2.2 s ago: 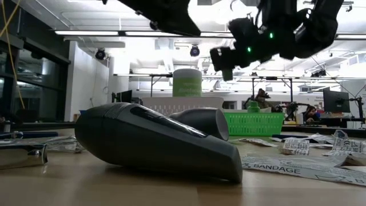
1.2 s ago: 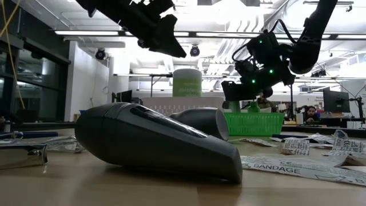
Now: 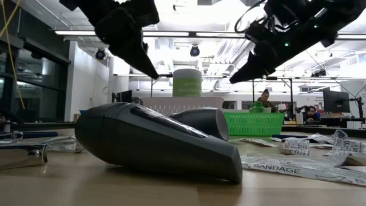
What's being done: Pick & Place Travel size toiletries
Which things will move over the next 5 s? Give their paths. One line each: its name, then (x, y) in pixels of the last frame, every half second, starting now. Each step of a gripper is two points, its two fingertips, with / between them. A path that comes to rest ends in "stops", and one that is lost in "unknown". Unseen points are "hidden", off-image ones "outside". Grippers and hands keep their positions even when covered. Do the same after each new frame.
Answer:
dark gray bottle: (186, 128) (186, 128) (186, 128) (186, 128) (186, 128) (186, 128) (188, 129) (195, 130) (202, 132) (208, 134) (208, 134)
robot's left gripper: (157, 79)/(155, 78) (146, 89)/(132, 80) (144, 105)/(123, 99) (151, 110)/(132, 105) (155, 110)/(131, 104) (152, 121)/(130, 121) (148, 133)/(125, 137) (143, 143)/(122, 150) (148, 140)/(129, 146) (144, 141)/(130, 144) (163, 104)/(155, 108)
robot's right gripper: (230, 82)/(231, 83) (237, 81)/(236, 81) (239, 80)/(238, 80) (241, 82)/(239, 82) (243, 85)/(241, 85) (243, 85)/(241, 85) (244, 86)/(242, 86) (245, 86)/(242, 86) (246, 87)/(243, 88) (247, 89)/(244, 89) (249, 91)/(246, 91)

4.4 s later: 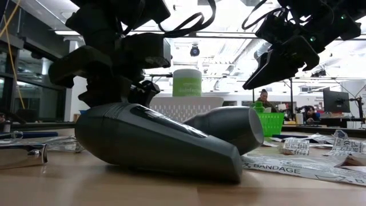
dark gray bottle: (156, 143) (156, 143) (156, 143) (156, 143) (156, 143) (156, 143) (156, 143) (156, 143) (156, 143) (156, 143) (152, 133)
robot's left gripper: (144, 141)/(130, 144) (159, 117)/(150, 120) (175, 69)/(171, 77) (170, 89)/(170, 93) (170, 91)/(169, 95) (164, 89)/(164, 91) (165, 67)/(152, 61) (171, 67)/(143, 45) (161, 109)/(120, 100) (158, 146)/(111, 160) (151, 148)/(125, 156)

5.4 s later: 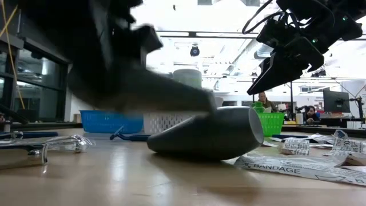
dark gray bottle: (139, 90) (186, 58) (185, 82) (189, 92) hidden hidden hidden hidden hidden hidden hidden
dark gray bottle: (208, 134) (208, 134) (208, 134) (208, 134) (208, 134) (208, 134) (208, 134) (208, 134) (201, 93) (190, 69) (184, 84)
robot's left gripper: (141, 102)/(116, 94) (182, 62)/(181, 67) (176, 86)/(177, 90) (177, 91)/(179, 94) (180, 78)/(173, 74) (200, 92)/(178, 91) (205, 136)/(174, 140) (201, 152)/(176, 158) (187, 116)/(170, 114) (187, 68)/(182, 73) (175, 90)/(174, 92)
robot's right gripper: (252, 93)/(249, 94) (247, 87)/(244, 89) (252, 84)/(249, 89) (256, 81)/(252, 86) (257, 83)/(253, 87) (257, 83)/(253, 87) (259, 85)/(255, 90) stops

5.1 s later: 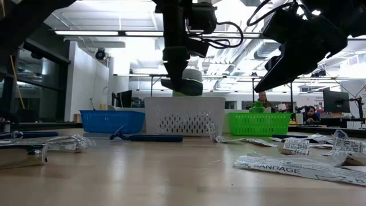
blue disposable razor: (24, 135) (24, 135) (24, 135) (24, 135) (24, 135) (24, 135) (24, 135) (24, 135) (24, 135) (36, 129) (50, 120)
robot's left gripper: (175, 91)/(175, 92) (176, 91)/(175, 92) (164, 86)/(164, 86) (151, 81)/(147, 82) (107, 88)/(106, 92) (42, 109)/(44, 115) (1, 119)/(3, 129) outside (1, 135)/(1, 138) outside outside
robot's right gripper: (261, 88)/(256, 91) (260, 90)/(257, 93) (263, 93)/(259, 96) (271, 100)/(267, 102) (274, 99)/(269, 100) (274, 99)/(269, 100) (272, 98)/(268, 99) stops

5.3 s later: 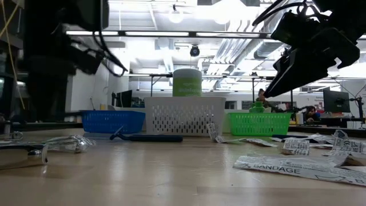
blue disposable razor: (59, 116) (134, 79) (137, 97) hidden hidden hidden hidden hidden hidden hidden hidden
robot's left gripper: (42, 115)/(43, 116) (128, 82)/(129, 83) (131, 99)/(131, 99) (133, 107)/(133, 109) (131, 99)/(132, 101) (133, 90)/(131, 89) (141, 87)/(137, 87) (142, 120)/(137, 122) (137, 136)/(133, 140) (124, 147)/(120, 149) (117, 149)/(116, 150)

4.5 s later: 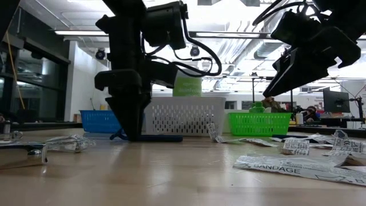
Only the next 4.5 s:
blue disposable razor: (146, 137) (144, 136) (133, 94) (138, 85) (133, 97) hidden hidden hidden hidden hidden
robot's left gripper: (124, 147)/(120, 149) (117, 149)/(116, 150) (121, 97)/(120, 97) (128, 81)/(128, 82) (130, 96)/(130, 97) (132, 98)/(132, 100) (131, 72)/(133, 74) (128, 57)/(131, 55) (125, 48)/(126, 43) (119, 51)/(118, 45)
robot's right gripper: (270, 95)/(265, 96) (270, 95)/(265, 96) (270, 95)/(265, 96) (270, 95)/(265, 96) (269, 94)/(264, 96) (271, 94)/(266, 96) (270, 93)/(266, 96) (266, 90)/(262, 93) (262, 89)/(259, 93) (274, 99)/(270, 102)

